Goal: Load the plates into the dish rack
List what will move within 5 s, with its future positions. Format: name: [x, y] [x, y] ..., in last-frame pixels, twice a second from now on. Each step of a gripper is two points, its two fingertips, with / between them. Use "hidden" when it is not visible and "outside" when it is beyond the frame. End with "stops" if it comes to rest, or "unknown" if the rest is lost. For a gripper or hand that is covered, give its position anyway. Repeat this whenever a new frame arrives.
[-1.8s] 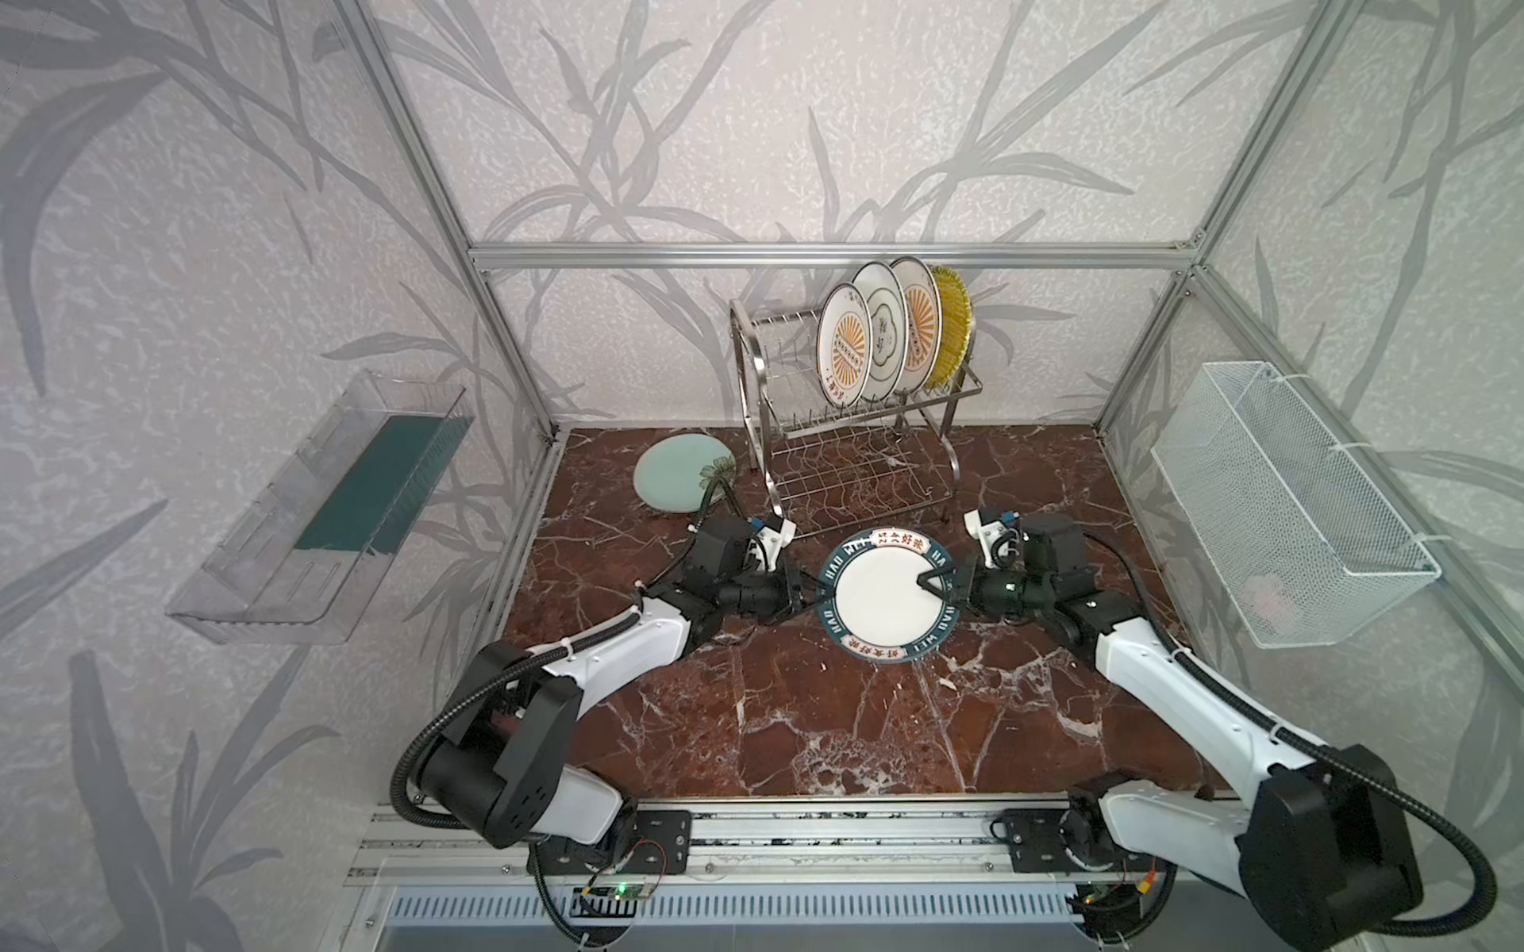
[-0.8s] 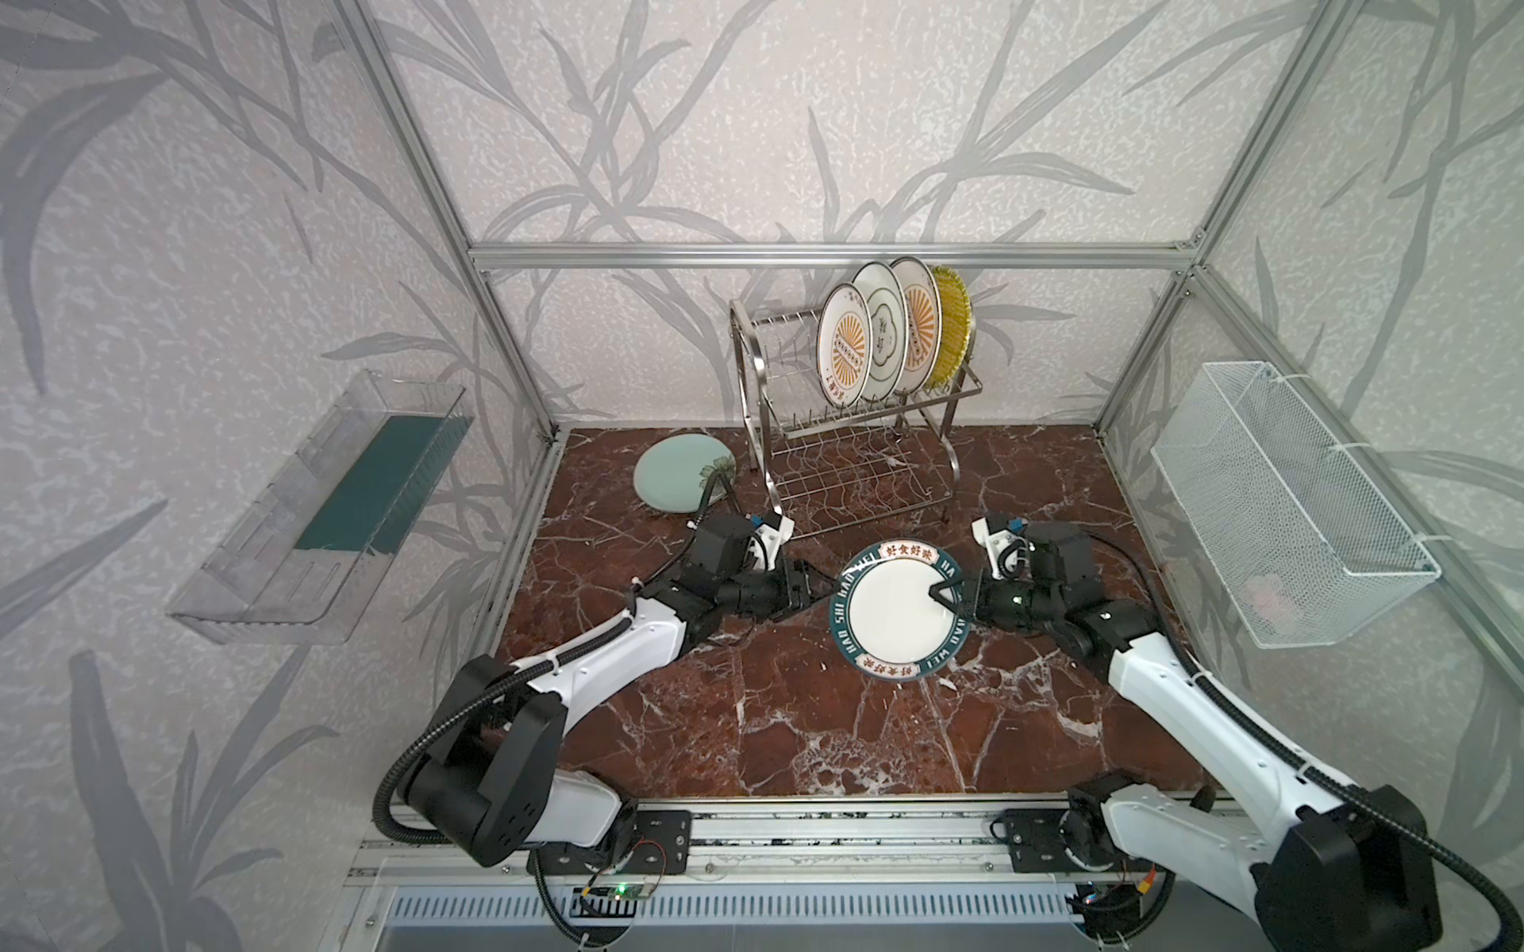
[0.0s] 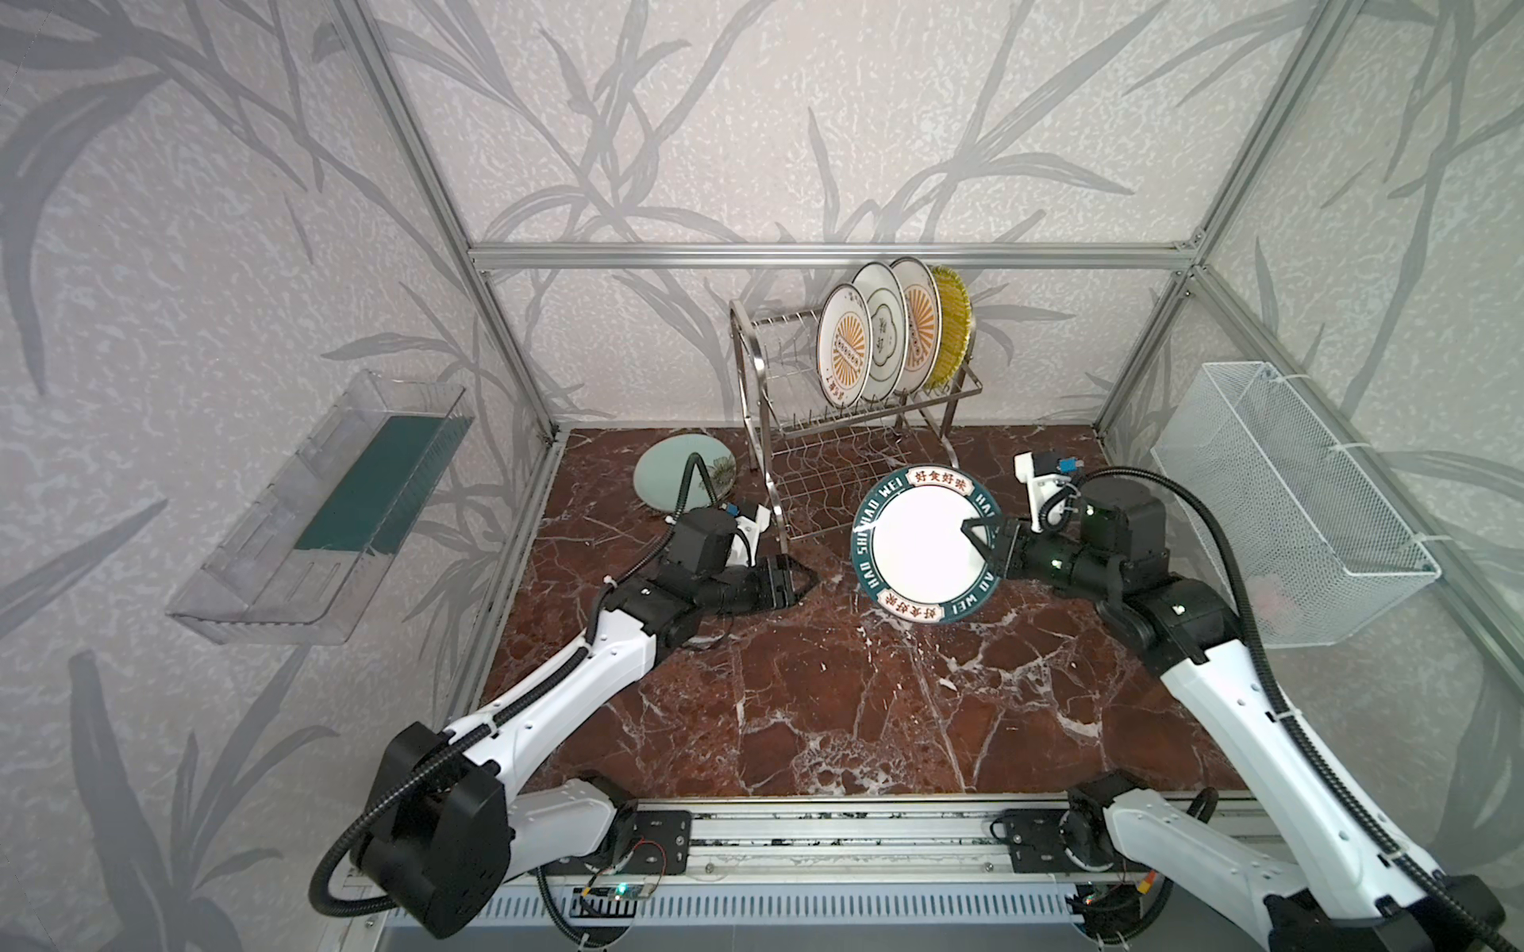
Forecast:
white plate with teal lettered rim: [929, 545] [913, 471] [892, 412] [873, 353] [852, 322] [835, 322] [818, 334] [810, 340] [807, 337] [807, 327] [808, 325]
robot's left gripper: [789, 584]/[816, 578] [780, 587]/[808, 581] [773, 587]/[801, 582] [760, 588]/[791, 585] [754, 593]/[785, 590] [749, 596]/[781, 593] [745, 601]/[777, 598] stops
robot's right gripper: [961, 526]/[966, 526] [950, 451]/[956, 450] [932, 396]/[939, 395] [906, 331]/[913, 330] [881, 302]/[889, 301] [863, 304]/[870, 303] [847, 316]/[854, 315] stops

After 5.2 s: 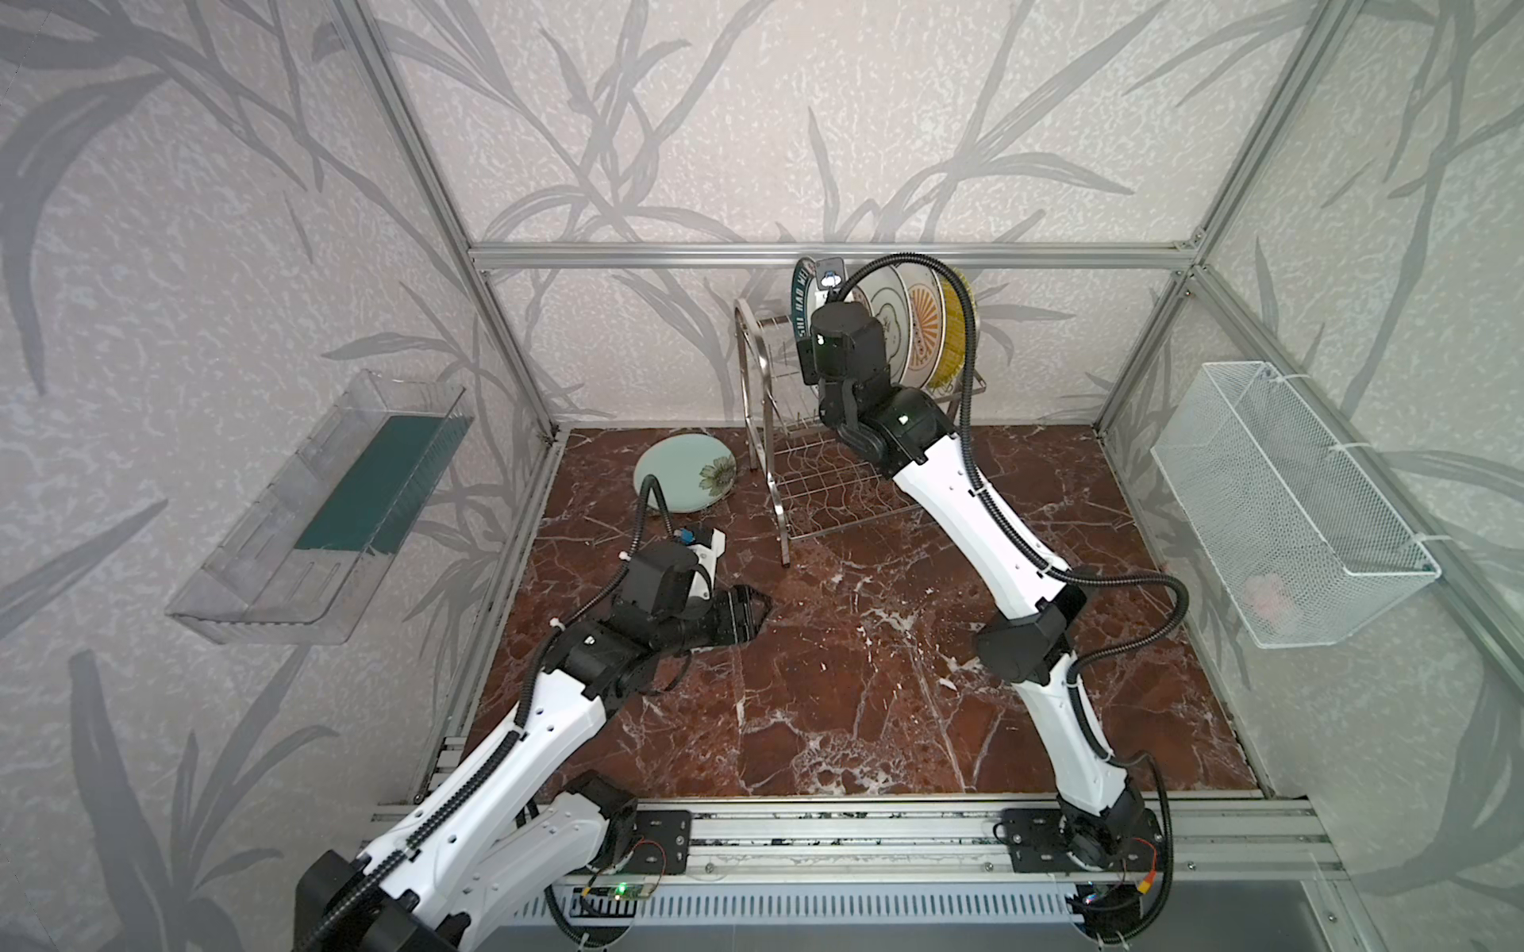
robot's left gripper: [737, 606]/[770, 603] [736, 605]/[769, 602] [736, 605]/[768, 602] [736, 605]/[768, 602] [735, 606]/[768, 603] [735, 607]/[768, 603] [734, 607]/[767, 603] [734, 606]/[767, 603] [707, 596]/[745, 588] [667, 571]/[722, 553] [646, 552]/[703, 529]
robot's right gripper: [840, 314]/[847, 313] [852, 311]/[859, 310] [848, 316]/[856, 315] [847, 322]/[854, 321] [845, 326]/[852, 325] [845, 327]/[851, 326] [837, 328]/[855, 325] [827, 322]/[867, 315] [883, 333]/[933, 323] [1000, 406]/[1058, 404] [1017, 508]/[1065, 514]

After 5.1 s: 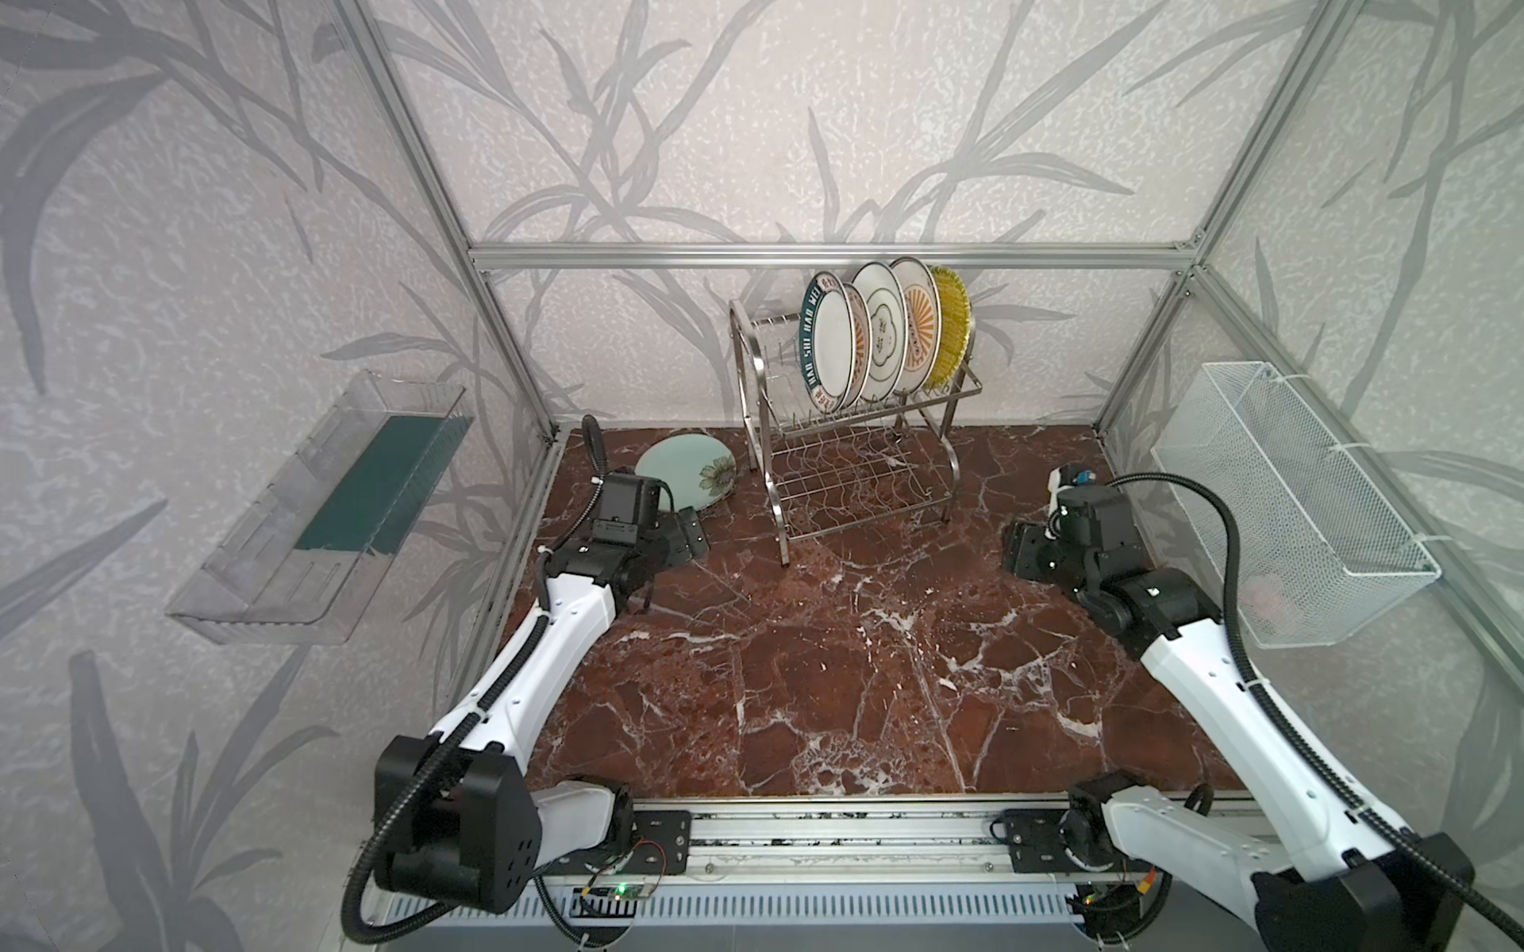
light green flower plate: [683, 471] [683, 471] [683, 471] [683, 471] [683, 471] [685, 471] [686, 471] [689, 481] [692, 494] [699, 514] [718, 564]
robot's left gripper: [640, 553]/[695, 529] [636, 550]/[679, 520] [654, 542]/[684, 513] [659, 537]/[682, 509] [661, 528]/[678, 502] [667, 514]/[677, 497] [671, 510]/[676, 500] [672, 499]/[672, 499] [670, 509]/[670, 509] [661, 536]/[661, 536] [663, 592]/[663, 592]
robot's right gripper: [1006, 533]/[1052, 541] [994, 581]/[1034, 593] [1004, 586]/[1045, 600] [1001, 590]/[1041, 605] [996, 595]/[1034, 609] [996, 595]/[1035, 610] [999, 596]/[1039, 611] [1002, 599]/[1042, 613] [1003, 599]/[1043, 613] [1002, 599]/[1042, 613] [995, 555]/[1035, 566]

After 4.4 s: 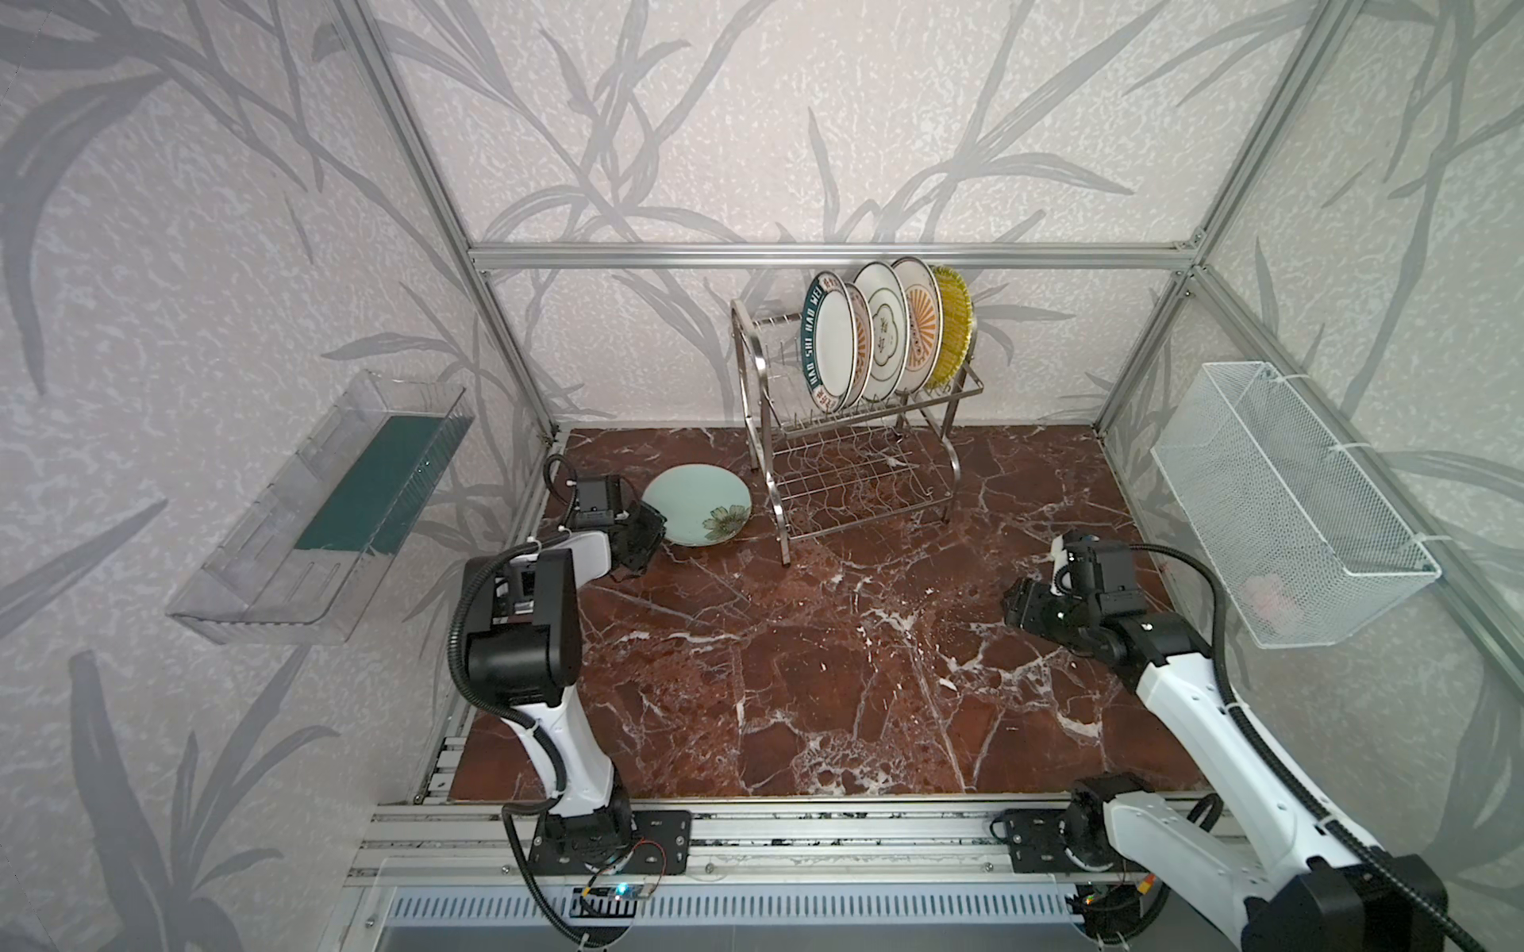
light green flower plate: [695, 505] [714, 554] [733, 604] [769, 638] [831, 635] [845, 628] stops
robot's left gripper: [661, 529]/[661, 529] [662, 578]/[662, 578] [674, 629]/[674, 629] [722, 651]/[722, 651] [779, 639]/[779, 639] [793, 627]/[793, 627] [794, 625]/[794, 625] [792, 625]/[796, 624] [793, 626]/[798, 623] [799, 621]/[800, 621] [805, 619]/[805, 619]
robot's right gripper: [1002, 599]/[1042, 613] [998, 563]/[1038, 574] [989, 535]/[1029, 545] [988, 535]/[1027, 545] [992, 559]/[1030, 571] [992, 578]/[1029, 591] [992, 580]/[1029, 592] [991, 582]/[1027, 595] [983, 591]/[1018, 604] stops

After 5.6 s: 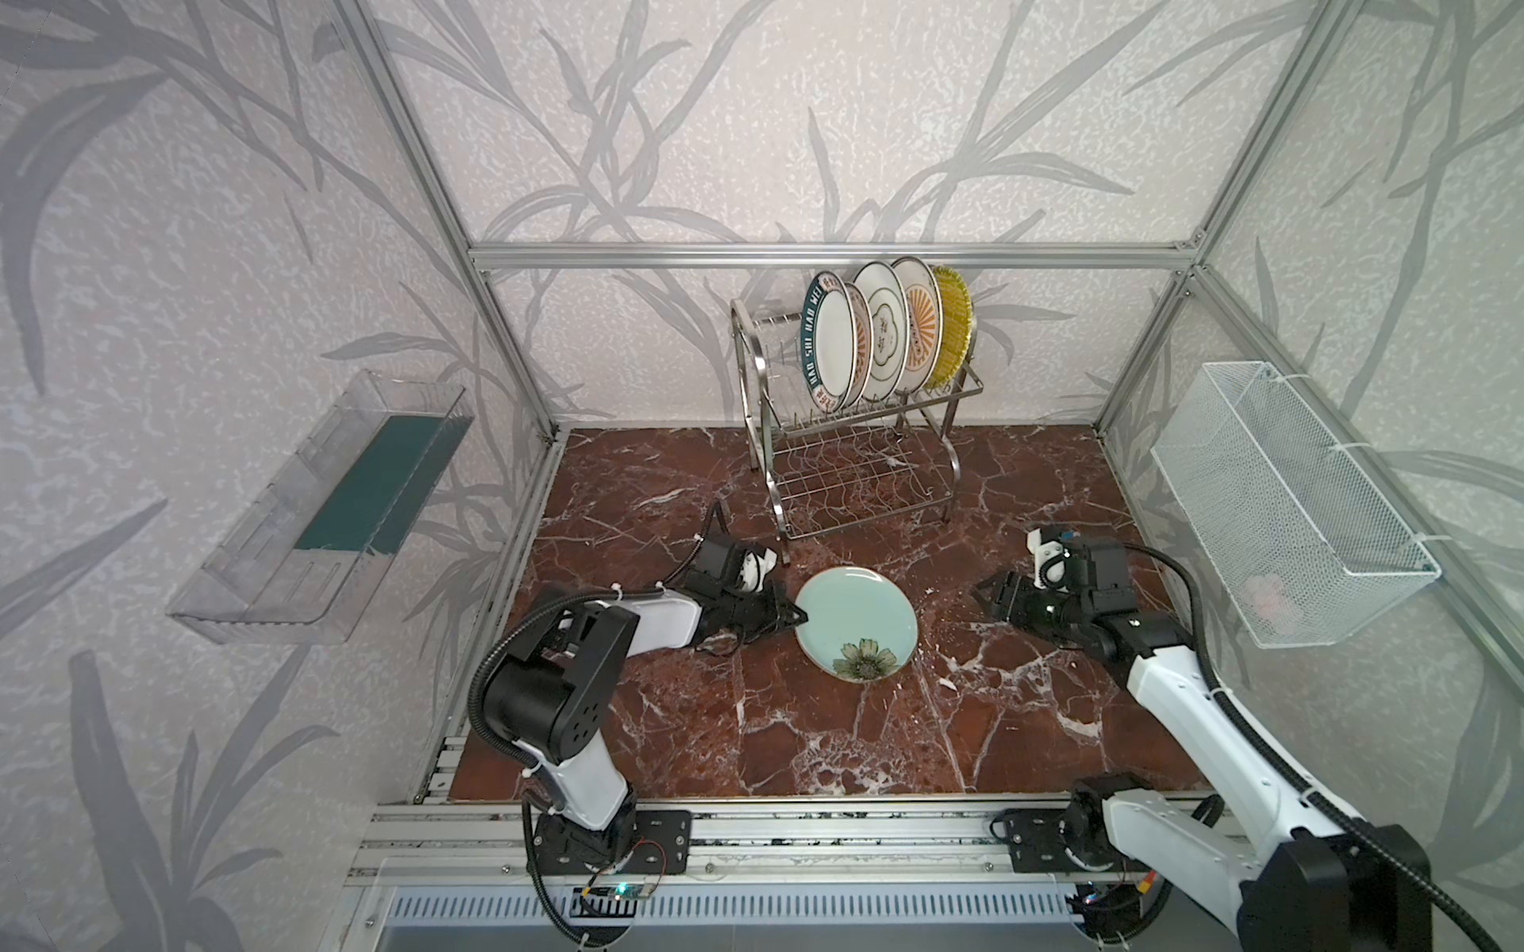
light green flower plate: [855, 624] [857, 612] [863, 604] [869, 596] [874, 590] [874, 589] [874, 585] [871, 585] [871, 584] [891, 565] [897, 502]
robot's left gripper: [807, 618]/[807, 618] [807, 608]/[807, 608] [813, 599]/[813, 599] [819, 591]/[819, 591] [822, 587]/[822, 587] [823, 586]/[823, 586] [821, 586]/[821, 586] [818, 589]/[818, 589] [813, 593]/[818, 589] [794, 576]/[801, 574] [779, 576]/[786, 575]
robot's right gripper: [974, 590]/[1006, 604] [970, 588]/[1000, 602] [949, 588]/[977, 603] [917, 595]/[945, 607] [906, 586]/[924, 595] [901, 581]/[913, 588] [901, 582]/[907, 585] [899, 580]/[903, 583] [900, 574]/[905, 576] [919, 556]/[925, 558] [938, 488]/[945, 488]

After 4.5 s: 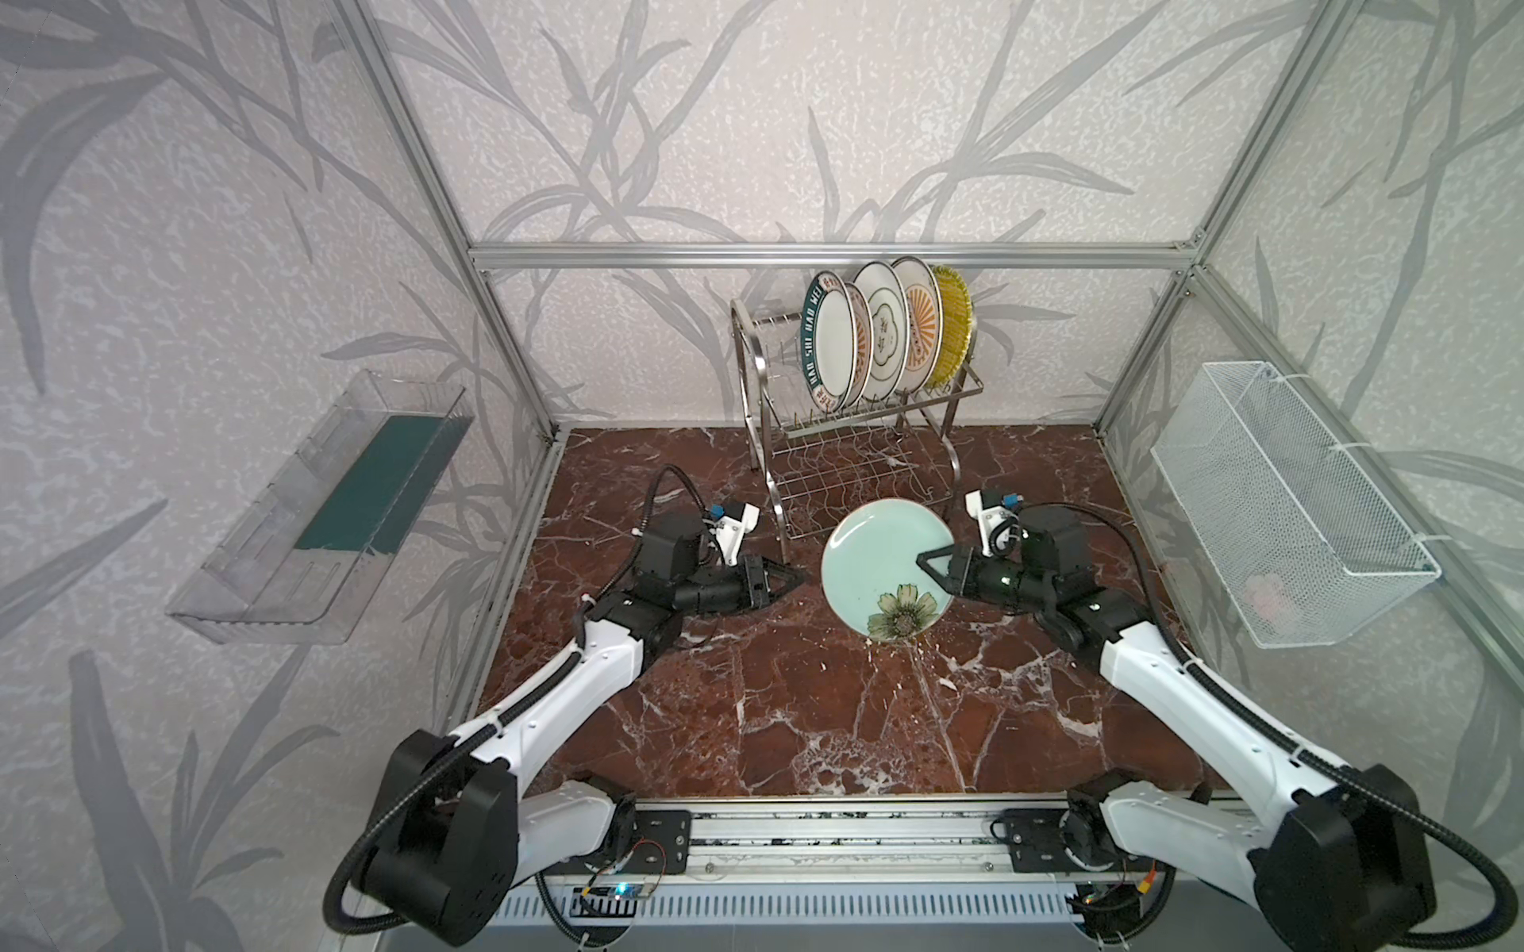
light green flower plate: [891, 569] [897, 506] [886, 443] [849, 377] [808, 321] [781, 302] [791, 302] [774, 331] [779, 331] [781, 333] [779, 344]
robot's left gripper: [796, 579]/[803, 577] [779, 576]/[786, 574] [775, 576]/[783, 575] [770, 584]/[777, 583] [761, 596]/[768, 595] stops
robot's right gripper: [917, 559]/[923, 561] [938, 491]/[945, 492] [918, 438]/[926, 437] [881, 366]/[892, 365] [834, 304]/[846, 302] [812, 298]/[825, 295] [817, 298]/[830, 295] [799, 324]/[811, 322] [804, 324]/[816, 323] [805, 328]/[817, 326] [801, 339]/[813, 338]

